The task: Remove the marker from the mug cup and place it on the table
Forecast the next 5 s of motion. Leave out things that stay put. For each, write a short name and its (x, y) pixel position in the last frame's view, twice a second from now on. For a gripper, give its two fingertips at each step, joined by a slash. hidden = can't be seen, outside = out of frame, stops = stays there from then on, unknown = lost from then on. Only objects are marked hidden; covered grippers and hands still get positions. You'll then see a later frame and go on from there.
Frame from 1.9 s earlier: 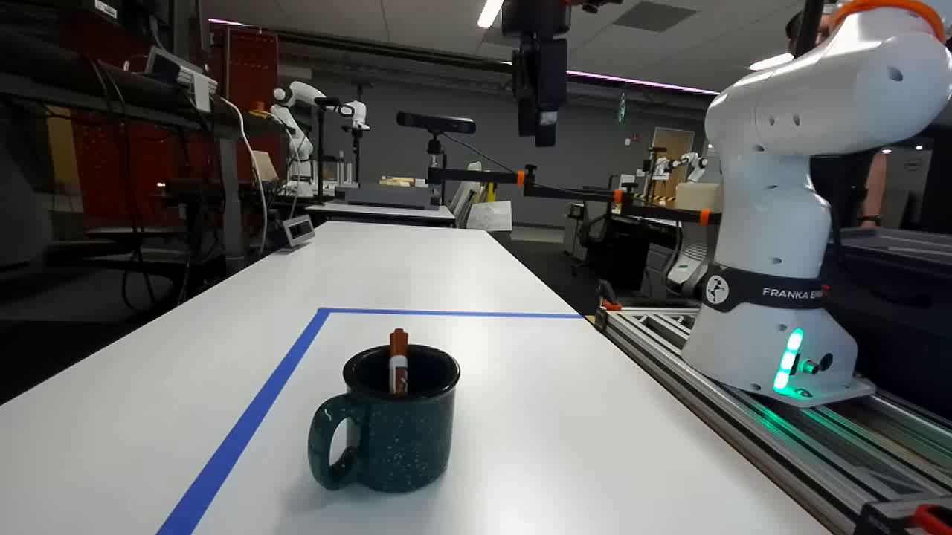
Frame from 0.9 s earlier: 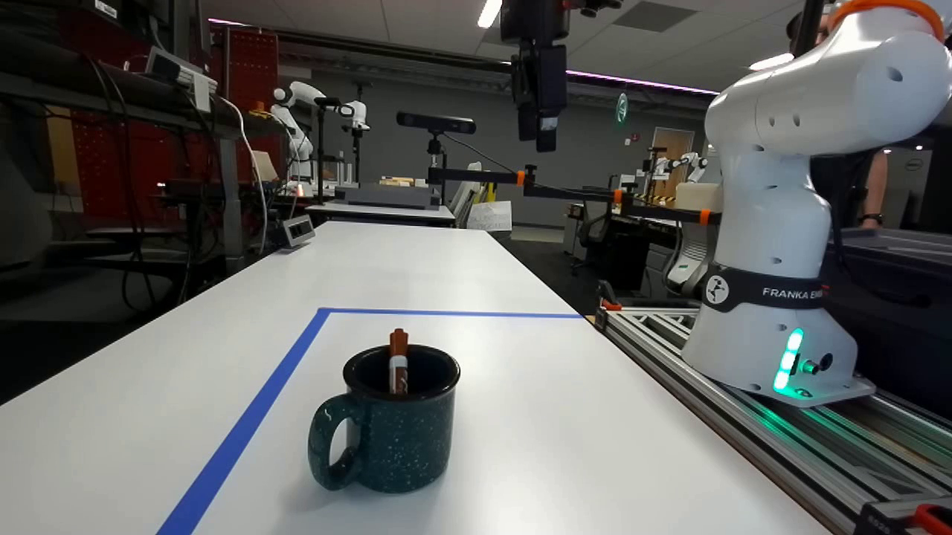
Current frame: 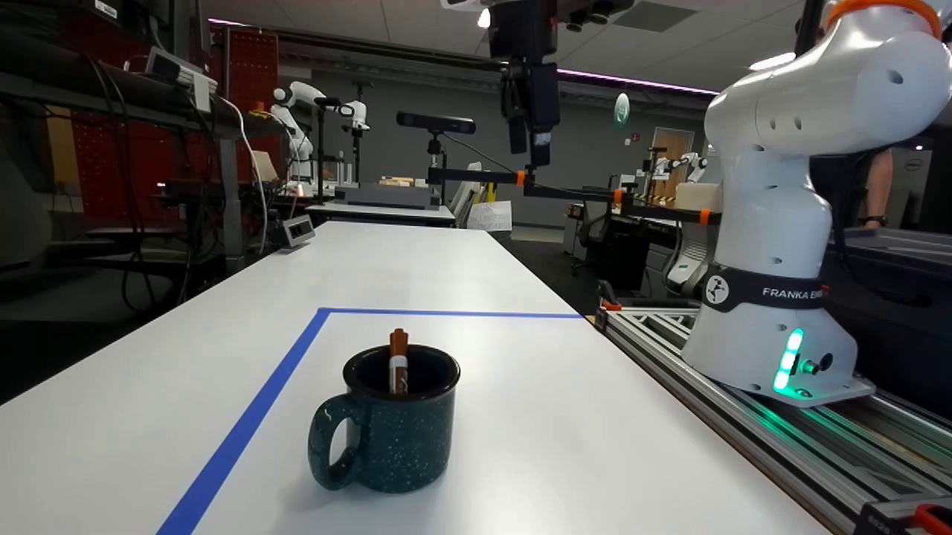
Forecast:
gripper: (518, 153)/(539, 166) (474, 151)/(500, 163) (446, 162)/(482, 172) (411, 139)/(459, 160) (373, 180)/(438, 202) (368, 217)/(439, 235) (361, 215)/(434, 233) (363, 248)/(449, 265) (347, 282)/(433, 297) (326, 308)/(416, 320) (364, 319)/(460, 323)

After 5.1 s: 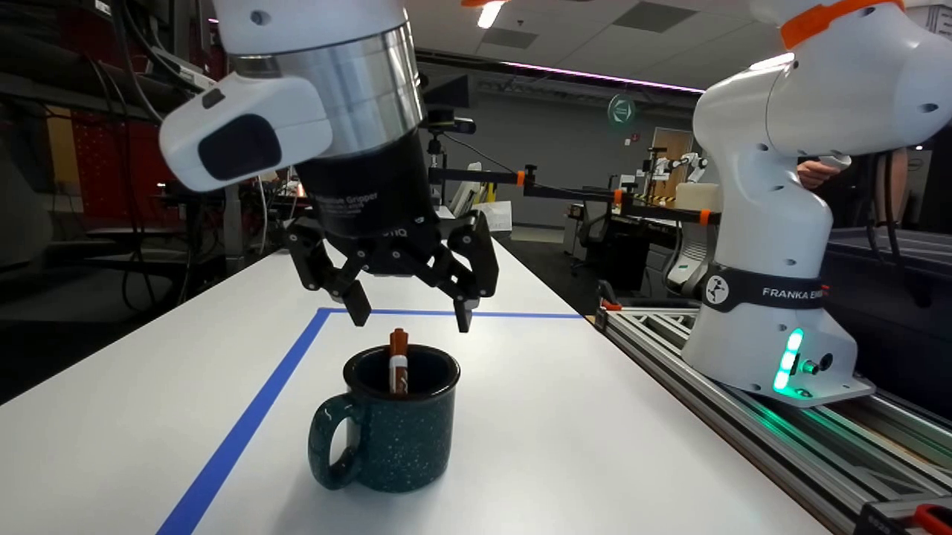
gripper: (365, 318)/(460, 323) (382, 319)/(449, 323) (381, 331)/(448, 335) (359, 346)/(422, 351) (349, 353)/(413, 358) (354, 354)/(403, 358) (354, 355)/(403, 360) (363, 358)/(413, 364) (383, 356)/(434, 363) (394, 352)/(435, 358) (396, 356)/(438, 362)

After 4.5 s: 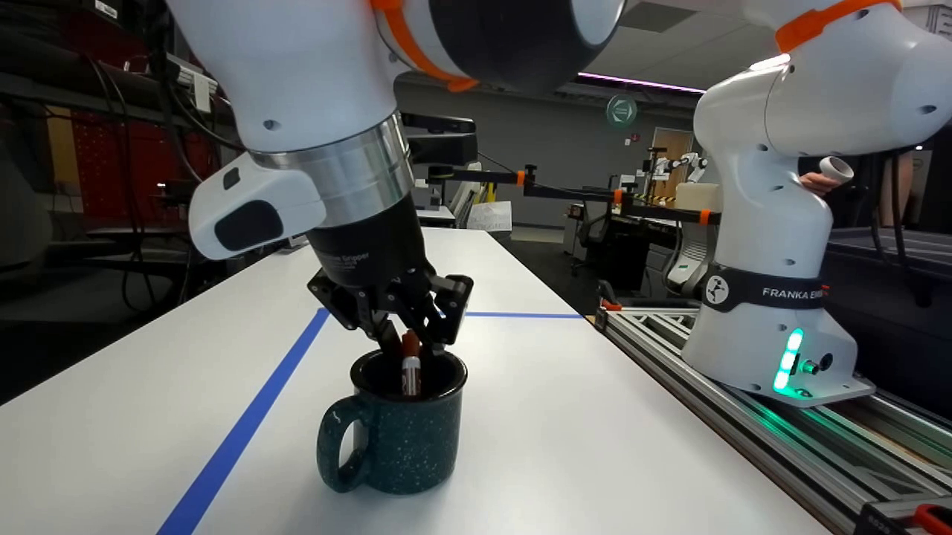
brown marker: (411, 398) (411, 398) (412, 398) (432, 350) (456, 294) (471, 259) (455, 304) (439, 349) (428, 377) stops
gripper: (394, 352)/(435, 358) (395, 355)/(438, 361) (410, 366)/(427, 368) (412, 318)/(431, 321) (450, 242)/(468, 245) (472, 227)/(485, 230) (455, 282)/(464, 287) (443, 336)/(452, 341) (456, 362)/(465, 367) (445, 347)/(471, 360) (459, 255)/(507, 272)

